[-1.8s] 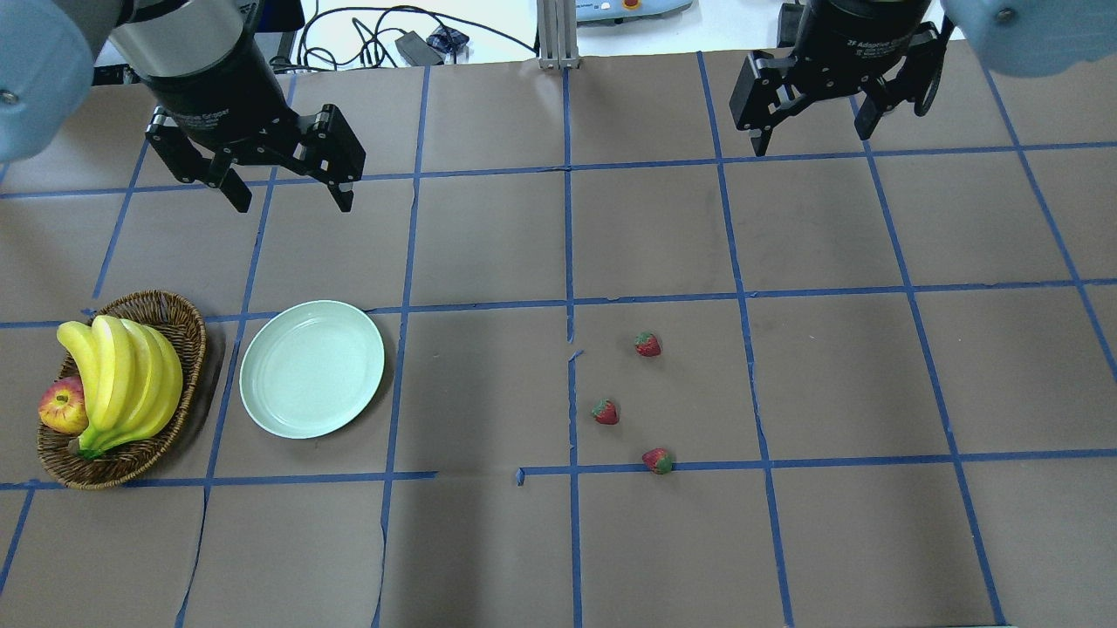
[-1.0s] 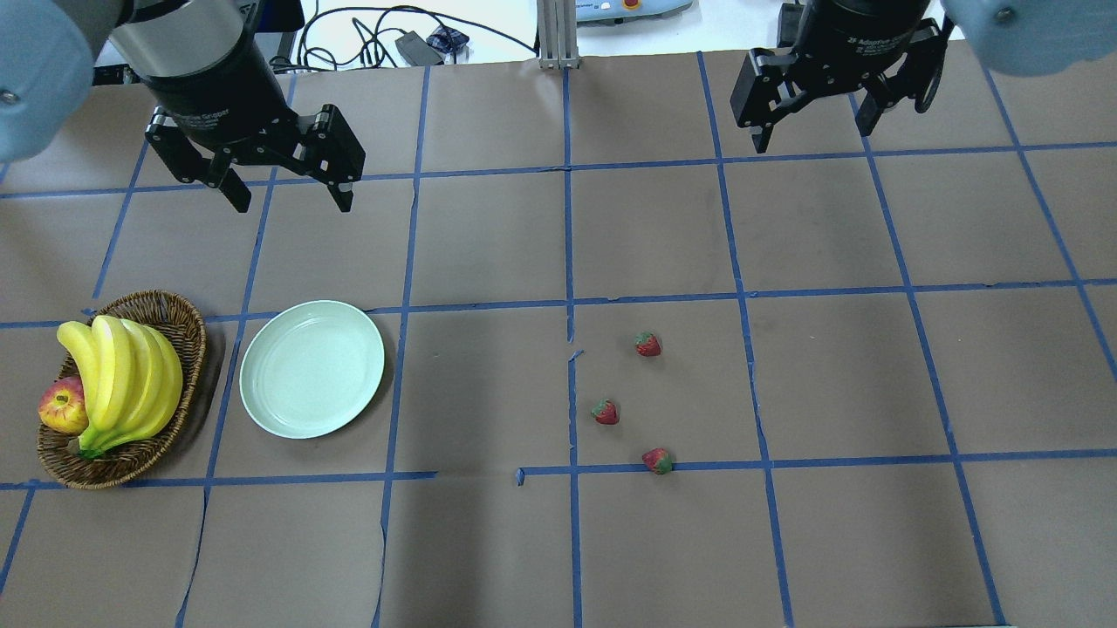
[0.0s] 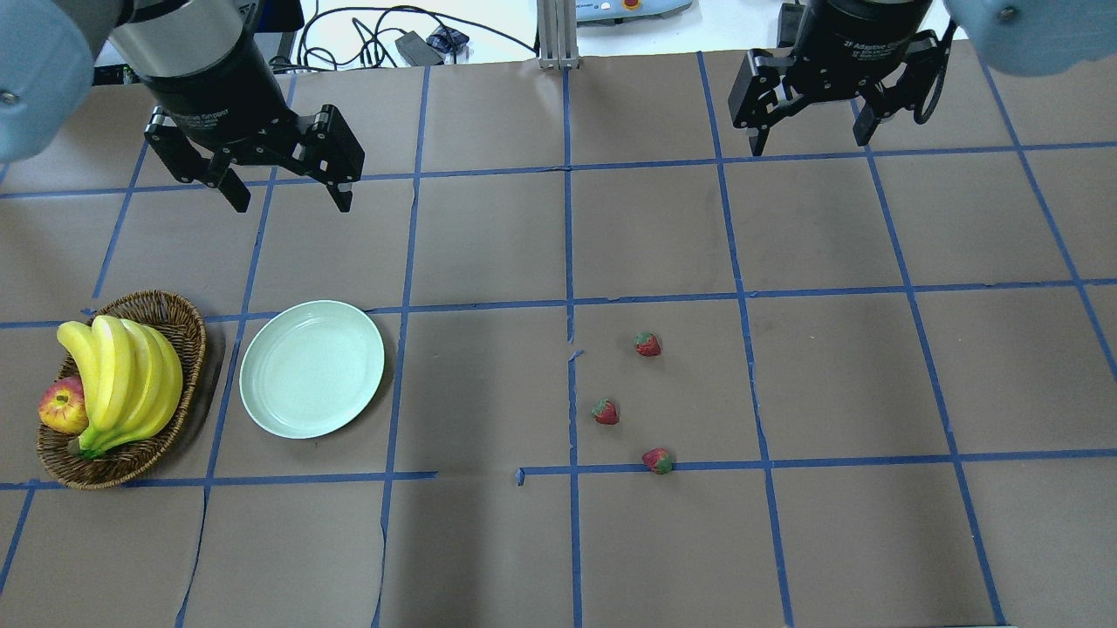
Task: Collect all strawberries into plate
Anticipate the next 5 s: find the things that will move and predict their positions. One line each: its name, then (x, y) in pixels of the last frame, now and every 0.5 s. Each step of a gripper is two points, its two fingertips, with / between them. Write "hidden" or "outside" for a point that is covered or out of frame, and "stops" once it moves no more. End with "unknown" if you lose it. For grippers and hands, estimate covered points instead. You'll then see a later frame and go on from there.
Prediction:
red strawberry: (648, 344) (648, 344) (648, 344) (648, 344) (648, 344) (648, 344) (648, 342) (622, 333) (560, 327) (528, 350) (506, 365)
robot's right gripper: (758, 148)/(854, 139) (743, 158)/(833, 151) (703, 228)/(781, 221) (648, 319)/(715, 310) (644, 338)/(703, 332) (625, 338)/(681, 337) (634, 347)/(669, 346) (627, 328)/(650, 328) (531, 337)/(555, 337) (499, 360)/(532, 358) (544, 359)/(609, 347)

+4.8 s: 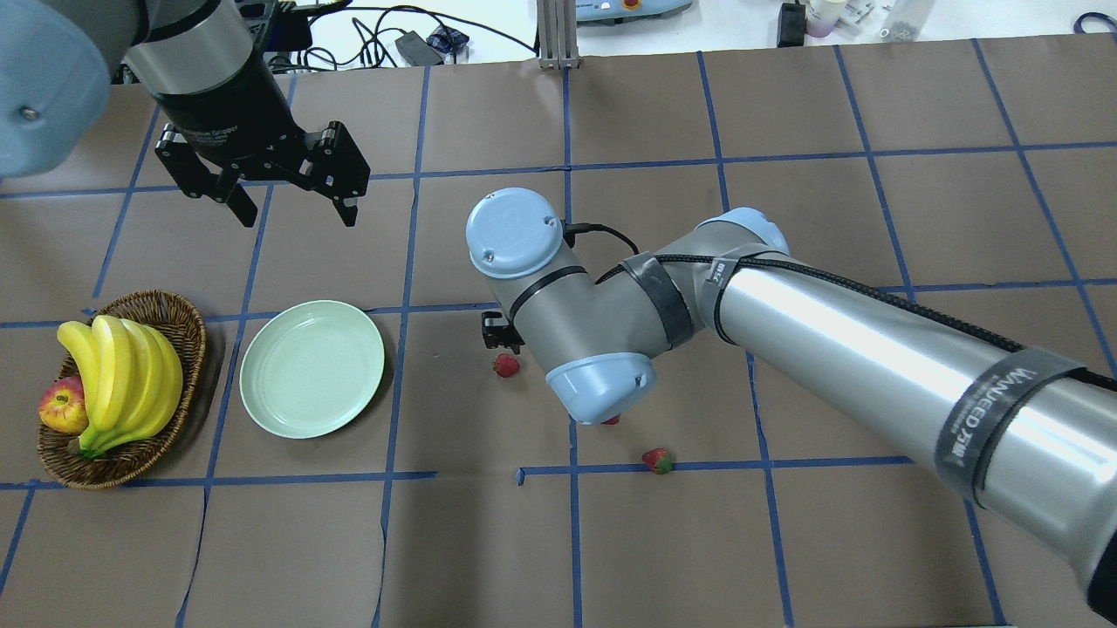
red strawberry: (606, 412) hidden hidden hidden hidden hidden hidden hidden (553, 382) stops
robot's right gripper: (522, 348)/(584, 343) (570, 391)/(629, 374) (581, 411)/(638, 393) (587, 420)/(631, 407) (593, 417)/(615, 411) (591, 418)/(618, 411) (592, 415)/(614, 409) (565, 388)/(588, 385) (542, 380)/(565, 380) (535, 375)/(583, 374) (597, 397)/(661, 379)

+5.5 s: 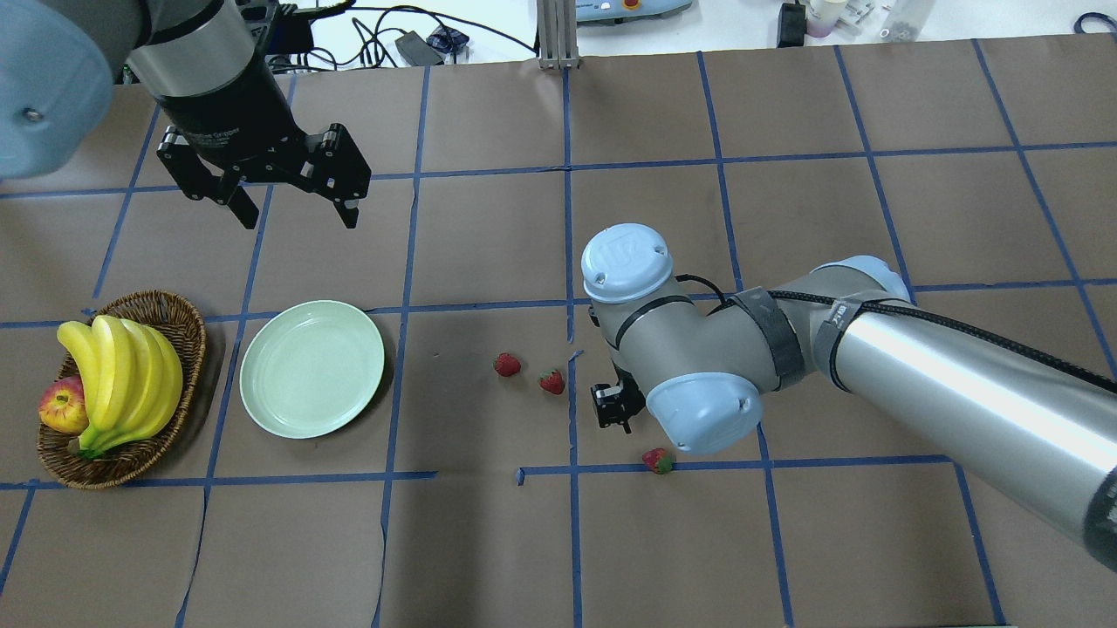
red strawberry: (658, 461) (658, 461) (658, 460) (651, 450) (601, 403) (529, 369) (490, 396) (494, 394) stops
robot's left gripper: (258, 223)/(351, 222) (265, 237)/(357, 236) (267, 239)/(358, 238) (267, 239)/(358, 238) (266, 238)/(357, 237) (266, 237)/(357, 236) (265, 237)/(357, 236) (264, 236)/(356, 236) (261, 236)/(353, 235) (262, 238)/(354, 238) (265, 246)/(356, 245)
robot's right gripper: (631, 426)/(695, 405) (634, 472)/(698, 450) (636, 476)/(690, 459) (648, 463)/(670, 456) (603, 405)/(626, 402) (504, 373)/(528, 374) (476, 399)/(499, 400) (479, 389)/(532, 389) (598, 343)/(668, 326) (743, 249)/(825, 224) (775, 175)/(867, 155)

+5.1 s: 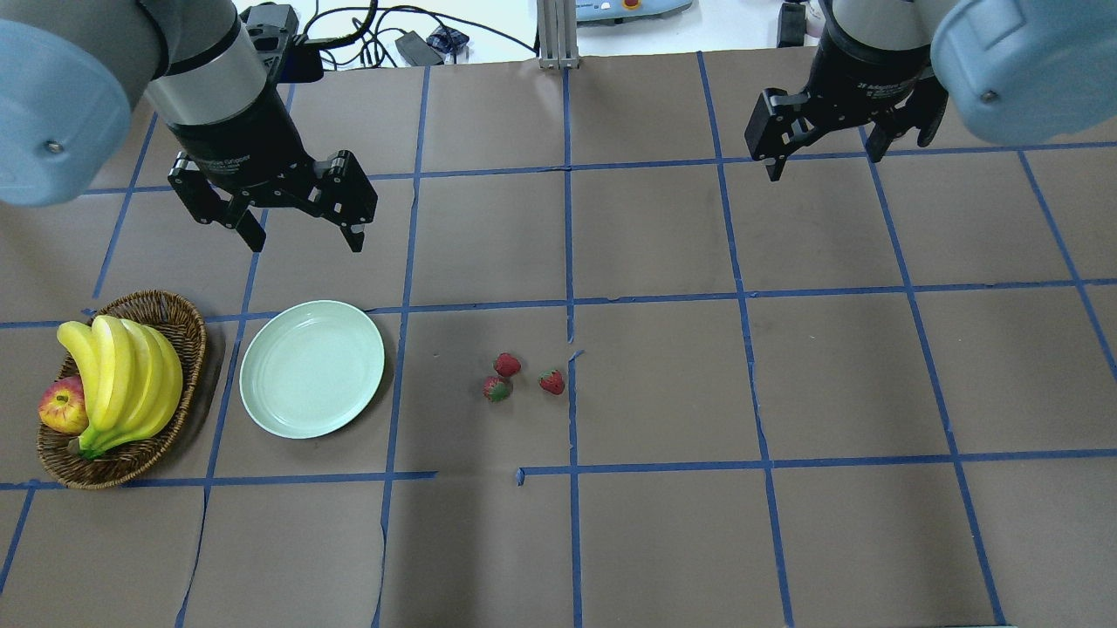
red strawberry: (552, 382) (552, 382) (552, 382) (552, 382) (552, 382) (552, 382) (552, 382) (552, 382) (554, 381) (552, 369) (509, 331)
robot's left gripper: (266, 246)/(356, 245) (268, 248)/(358, 247) (304, 260)/(387, 259) (394, 315)/(465, 317) (444, 337)/(508, 338) (481, 354)/(544, 341) (507, 386)/(552, 344) (526, 395)/(557, 343) (543, 398)/(567, 358) (554, 388)/(566, 370) (518, 328)/(534, 313)
robot's right gripper: (775, 172)/(867, 155) (748, 155)/(841, 151) (738, 153)/(830, 153) (738, 158)/(830, 159) stops

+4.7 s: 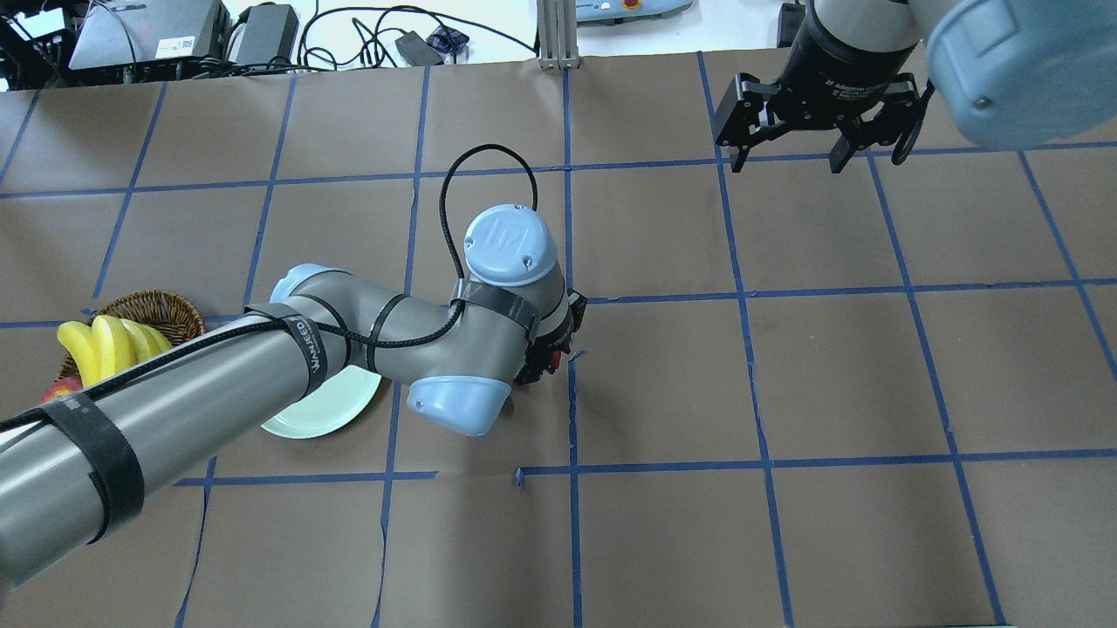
red strawberry: hidden (506, 365) (506, 365) (506, 365) (506, 365) (506, 365) (506, 365) (506, 365) (501, 360) (480, 347) (374, 364)
red strawberry: (550, 359) (483, 314) (380, 339) (312, 369) (288, 383) (279, 403) stops
robot's left gripper: (549, 368)/(562, 352) (485, 317)/(503, 303) (373, 340)/(395, 333) (310, 375)/(332, 371) (310, 359)/(360, 352) (415, 341)/(478, 321) (477, 367)/(534, 354) (487, 376)/(525, 371) (494, 373)/(519, 370) (481, 350)/(505, 348) (375, 364)/(399, 365)

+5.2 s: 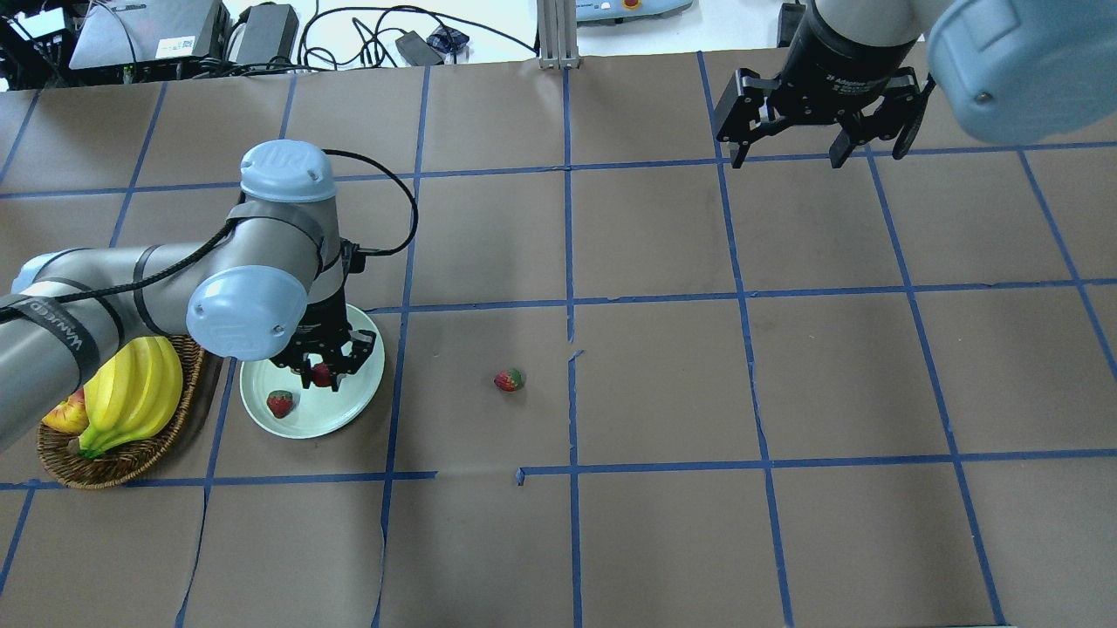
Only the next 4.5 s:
red strawberry: (321, 373) (311, 391) (300, 408) (295, 417) stops
red strawberry: (508, 379) (508, 379) (508, 379) (509, 378) (511, 376) (473, 367) (408, 353) (344, 351) (321, 361) (326, 363)
robot's left gripper: (314, 383)/(338, 385) (291, 388)/(330, 390) (389, 355)/(452, 344) (481, 376)/(535, 353) (497, 390)/(539, 373) (503, 384)/(524, 376) (442, 354)/(465, 349) (323, 359)/(347, 358) (297, 344)/(341, 341) (328, 253)/(402, 250)

